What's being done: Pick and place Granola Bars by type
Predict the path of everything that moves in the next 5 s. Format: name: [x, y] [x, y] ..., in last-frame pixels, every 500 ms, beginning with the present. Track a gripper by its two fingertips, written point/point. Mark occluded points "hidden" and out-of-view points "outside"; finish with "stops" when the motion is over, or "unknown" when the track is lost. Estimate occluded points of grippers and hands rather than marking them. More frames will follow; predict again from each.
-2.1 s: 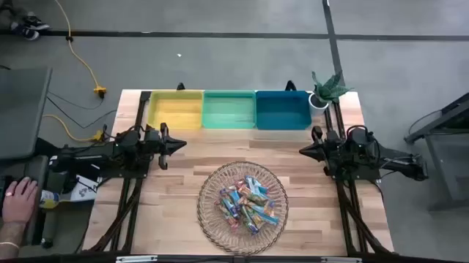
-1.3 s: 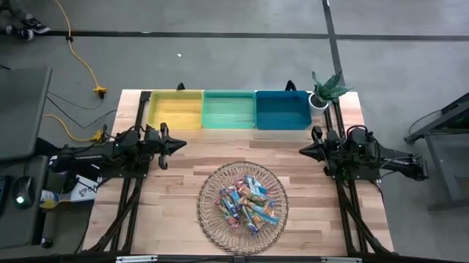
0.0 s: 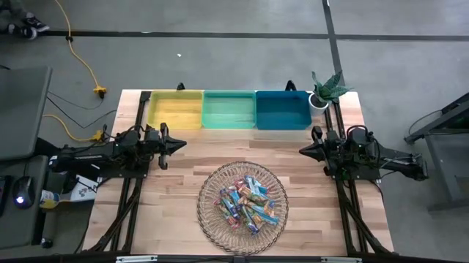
robot's right gripper: [299, 152]/[299, 152] [299, 152]/[299, 152] [299, 152]/[299, 152] [304, 143]/[304, 143] [304, 138]/[304, 138] [302, 134]/[302, 134] [282, 134]/[282, 134] [265, 161]/[265, 161] [267, 187]/[267, 187] [254, 197]/[256, 191] [253, 201]/[255, 192]

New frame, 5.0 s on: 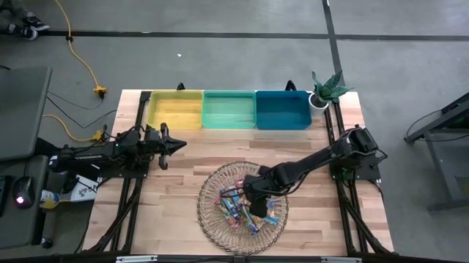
brown granola bar: hidden hidden hidden hidden hidden hidden [229, 146] [234, 125] [259, 92] [273, 81] [271, 102]
robot's right gripper: [253, 201]/[255, 192] [252, 200]/[255, 191] [251, 198]/[254, 189] [251, 196]/[253, 190] [252, 197]/[253, 192] [239, 186]/[240, 181] [231, 150]/[233, 146] [229, 139]/[231, 135] [244, 93]/[248, 90] [275, 85]/[279, 83] [266, 102]/[270, 101]

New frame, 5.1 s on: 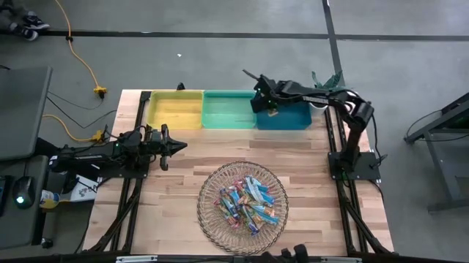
robot's right gripper: [265, 104]/[269, 103] [265, 106]/[269, 106] [263, 113]/[267, 113] [261, 113]/[267, 113] [258, 100]/[264, 98] [251, 113]/[252, 108] [255, 167]/[255, 161] [260, 200]/[261, 193] [255, 190]/[260, 185] [244, 190]/[248, 184] [245, 184]/[251, 178]

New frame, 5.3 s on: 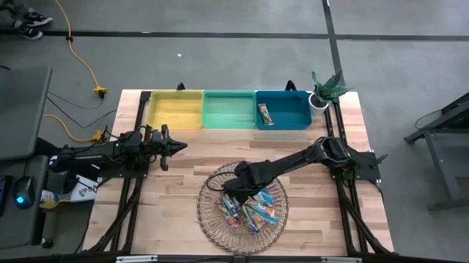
blue and white granola bar: [254, 190] [254, 190] [254, 190] [254, 190] [254, 190] [254, 190] [254, 190] [255, 191] [256, 189] [256, 176] hidden
robot's right gripper: [251, 184]/[257, 179] [249, 189]/[255, 183] [245, 188]/[255, 178] [245, 189]/[255, 179] [248, 188]/[258, 179] [249, 188]/[257, 181] [250, 187]/[256, 181] [251, 186]/[255, 182] [250, 183]/[254, 180] [240, 172]/[244, 168] [237, 151]/[240, 146]

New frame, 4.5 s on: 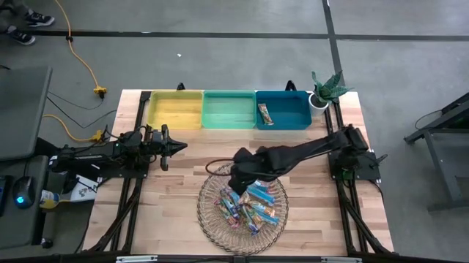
blue and white granola bar: [256, 176] hidden [269, 102] [275, 96] [273, 102] [273, 112] [275, 116] stops
robot's right gripper: [240, 172]/[244, 168] [237, 151]/[240, 146] [254, 112]/[258, 108] [272, 85]/[276, 84] [268, 97]/[272, 95] [268, 107]/[272, 105] [269, 108]/[273, 106] [273, 120]/[277, 118] [269, 115]/[275, 111] [266, 96]/[272, 92] [241, 122]/[243, 117]

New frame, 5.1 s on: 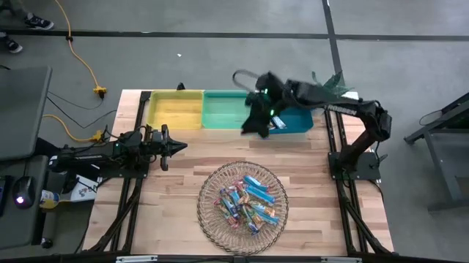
robot's right gripper: [240, 135]/[241, 130] [245, 179]/[246, 170] [257, 196]/[259, 186] [259, 215]/[260, 206] [261, 208]/[263, 200] [258, 207]/[260, 197] [256, 209]/[258, 198] [254, 211]/[256, 201] [255, 210]/[256, 204] [255, 209]/[256, 205] [251, 207]/[252, 203]

